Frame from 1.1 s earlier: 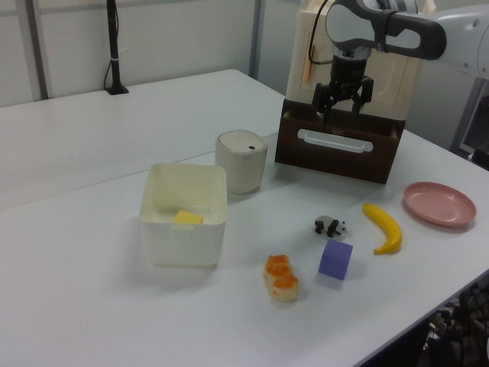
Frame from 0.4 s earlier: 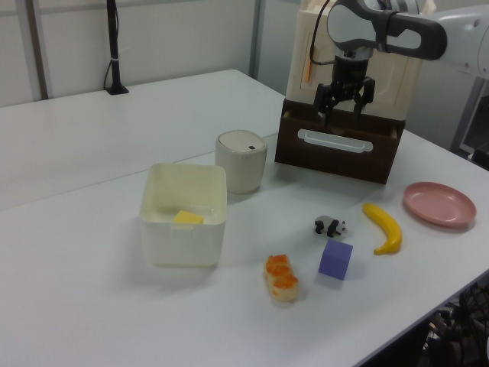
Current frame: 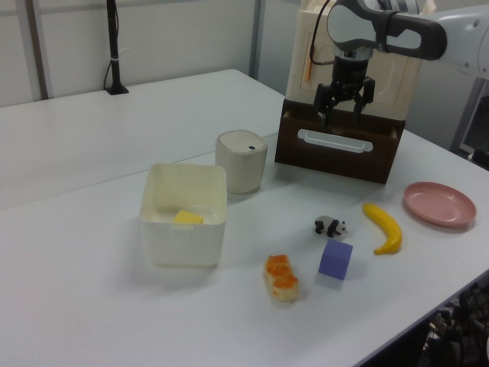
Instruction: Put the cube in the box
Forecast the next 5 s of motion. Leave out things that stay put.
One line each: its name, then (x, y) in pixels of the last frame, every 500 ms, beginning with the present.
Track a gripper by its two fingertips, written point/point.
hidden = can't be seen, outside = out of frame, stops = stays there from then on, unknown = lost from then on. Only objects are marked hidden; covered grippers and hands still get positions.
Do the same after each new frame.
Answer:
purple cube: (335, 259) (335, 259) (335, 259) (335, 259) (335, 259) (335, 259) (335, 259) (335, 259) (333, 256) (320, 222) (275, 168)
gripper: (355, 120)/(325, 126) (355, 120)/(325, 126) (357, 121)/(328, 128) (357, 125)/(331, 132) (360, 128)/(335, 137) (362, 145)/(343, 156) (361, 183)/(346, 198) (352, 222)/(342, 244) (346, 242)/(337, 265) (332, 231)/(325, 246) (295, 147)/(282, 158)

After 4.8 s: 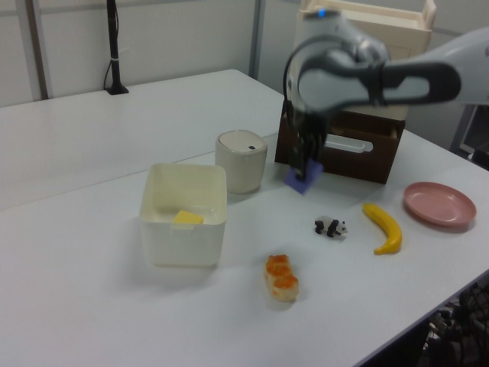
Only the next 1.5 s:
purple cube: (304, 174) (241, 160) (216, 191) (203, 208)
gripper: (316, 178)/(306, 191) (262, 150)/(246, 158) (214, 186)/(193, 194) (248, 146)/(216, 154)

